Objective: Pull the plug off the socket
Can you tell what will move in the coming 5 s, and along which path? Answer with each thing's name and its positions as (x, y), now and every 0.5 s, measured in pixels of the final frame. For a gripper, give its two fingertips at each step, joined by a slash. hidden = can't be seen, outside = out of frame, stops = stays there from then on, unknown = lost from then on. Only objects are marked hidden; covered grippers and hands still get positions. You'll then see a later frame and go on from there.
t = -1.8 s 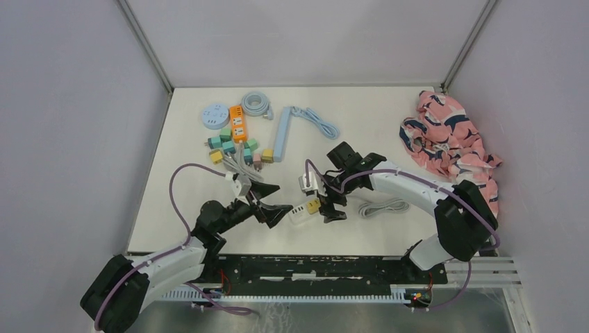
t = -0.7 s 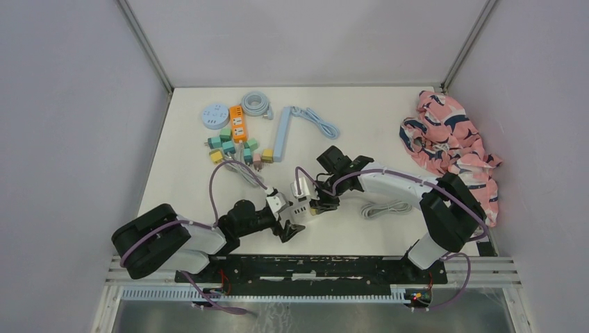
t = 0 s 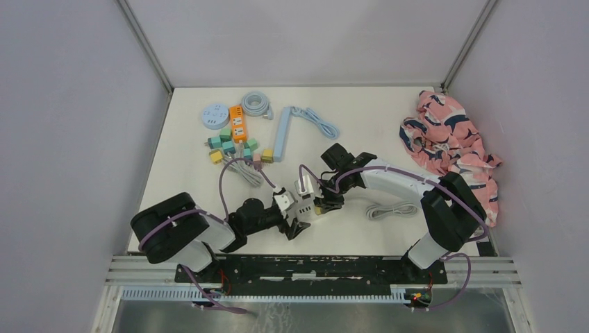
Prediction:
yellow plug: (319, 210) (320, 210) (320, 209) (321, 207) (322, 206) (323, 205) (325, 203) (323, 207) (324, 207) (332, 189) (329, 186)
robot's left gripper: (299, 201)/(310, 223) (299, 202)/(311, 223) (303, 203)/(313, 221) (307, 207)/(313, 219) (307, 206)/(313, 218) (307, 206)/(313, 218) (309, 205)/(315, 217) (310, 207)/(315, 219) (311, 207)/(317, 219) (308, 199)/(318, 216) (300, 184)/(315, 203)
robot's right gripper: (322, 211)/(320, 204) (322, 212)/(320, 204) (323, 212)/(321, 205) (323, 211)/(321, 203) (324, 207)/(322, 200) (321, 209)/(320, 202) (325, 207)/(323, 200) (323, 208)/(322, 201) (322, 215)/(319, 208) (332, 195)/(331, 188) (331, 192)/(329, 186)

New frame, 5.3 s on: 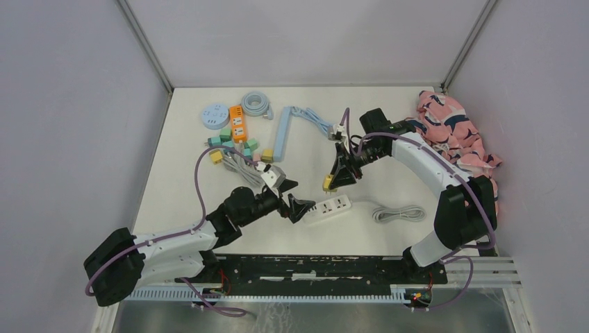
yellow plug: (328, 182) (328, 177) (327, 174) (324, 172) (323, 171) hidden hidden hidden hidden hidden hidden
robot's left gripper: (299, 183)/(315, 201) (301, 182)/(317, 198) (304, 181)/(320, 196) (304, 180)/(322, 192) (304, 176)/(326, 186) (313, 171)/(328, 176) (312, 173)/(322, 177) (264, 172)/(274, 172) (237, 165)/(246, 161) (239, 160)/(250, 154) (236, 164)/(257, 153)
robot's right gripper: (329, 186)/(328, 181) (328, 180)/(328, 175) (327, 176)/(327, 173) (325, 174)/(325, 171) (321, 172)/(323, 171) (320, 172)/(322, 172) (320, 172)/(323, 172) stops

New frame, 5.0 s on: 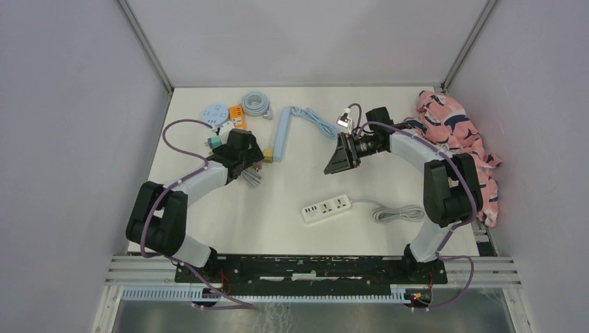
robot's left gripper: (236, 164)/(257, 153) (241, 157)/(262, 146) (258, 158)/(276, 151) (299, 180)/(311, 188) (317, 204)/(329, 222) (328, 207)/(341, 228) (327, 197)/(340, 219) (323, 195)/(335, 216) (325, 198)/(333, 213) stops
robot's right gripper: (325, 171)/(331, 171) (326, 171)/(332, 171) (330, 171)/(336, 167) (336, 169)/(341, 163) (338, 169)/(343, 163) (338, 168)/(344, 163) (339, 167)/(345, 161) stops

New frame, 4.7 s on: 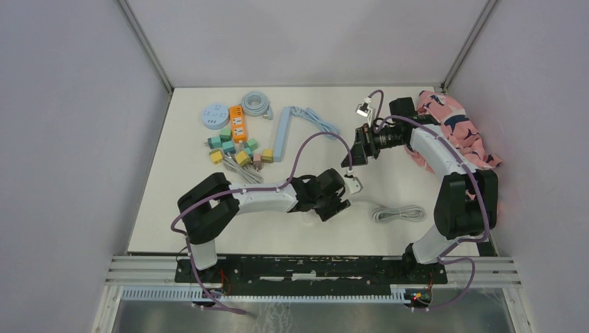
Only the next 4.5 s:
yellow plug: (242, 158) (242, 158) (242, 158) (234, 159) (225, 158) (223, 158) hidden (223, 158) stops
white power strip: (327, 207) (307, 202) (266, 194) (233, 196) (221, 199) stops
bundled grey power cord: (399, 213) (372, 202) (313, 176) (271, 166) (256, 161) stops
long light-blue power strip: (282, 134) (282, 134) (282, 134) (276, 131) (269, 126) stops
robot's left gripper: (325, 199)/(332, 213) (311, 203)/(319, 215) (261, 192)/(275, 195) (225, 194)/(237, 187) (210, 202)/(224, 186) (205, 196)/(220, 174) (225, 162)/(244, 147) (234, 83)/(256, 85) (225, 81)/(248, 89) (227, 87)/(249, 95)
robot's right gripper: (341, 165)/(348, 158) (341, 165)/(347, 160) (341, 166)/(346, 160) (340, 166)/(346, 160) (341, 165)/(347, 160) (342, 166)/(348, 160) (370, 143)/(390, 124) (395, 95)/(428, 76) (399, 89)/(433, 77) (395, 93)/(429, 81)

